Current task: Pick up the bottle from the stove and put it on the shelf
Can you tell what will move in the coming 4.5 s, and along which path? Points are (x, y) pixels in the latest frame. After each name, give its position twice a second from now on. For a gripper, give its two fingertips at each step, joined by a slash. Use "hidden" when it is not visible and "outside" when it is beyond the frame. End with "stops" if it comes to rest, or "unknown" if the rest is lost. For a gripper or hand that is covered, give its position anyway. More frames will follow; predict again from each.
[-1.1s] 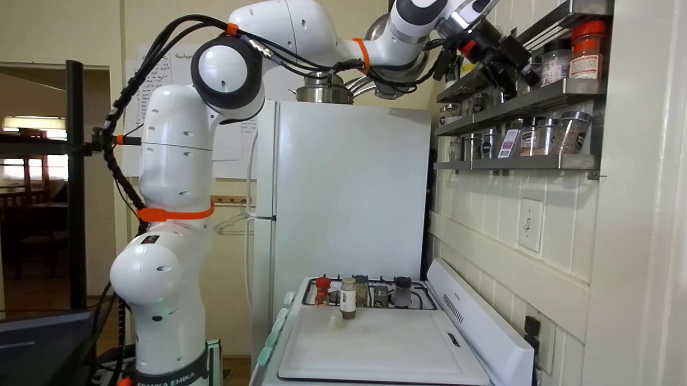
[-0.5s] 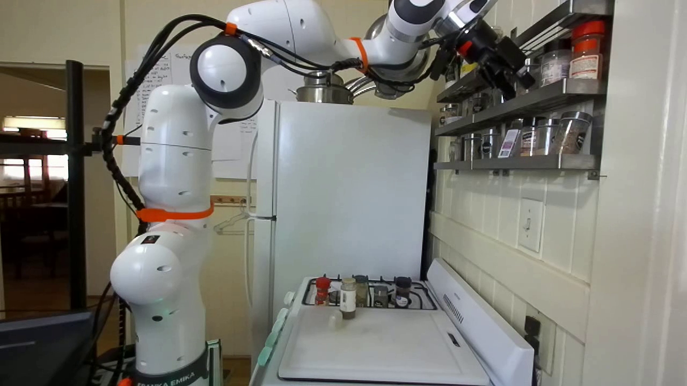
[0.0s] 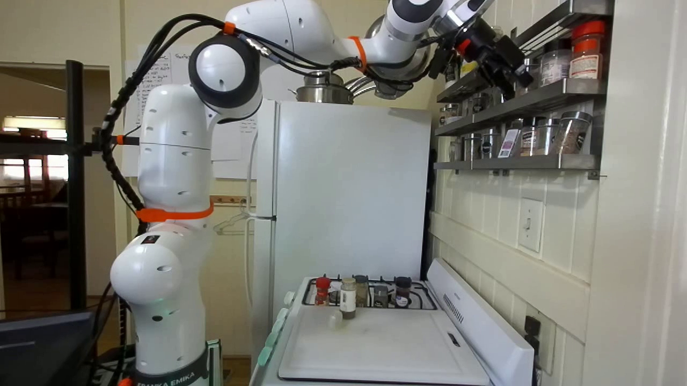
gripper: (531, 83)/(515, 95) (528, 81)/(512, 93) (523, 83)/(508, 95) (513, 84)/(498, 96) (500, 78)/(486, 92) (502, 56)/(488, 74) (511, 41)/(494, 60) (503, 53)/(486, 70) (480, 85)/(463, 98) (464, 130)/(447, 135)

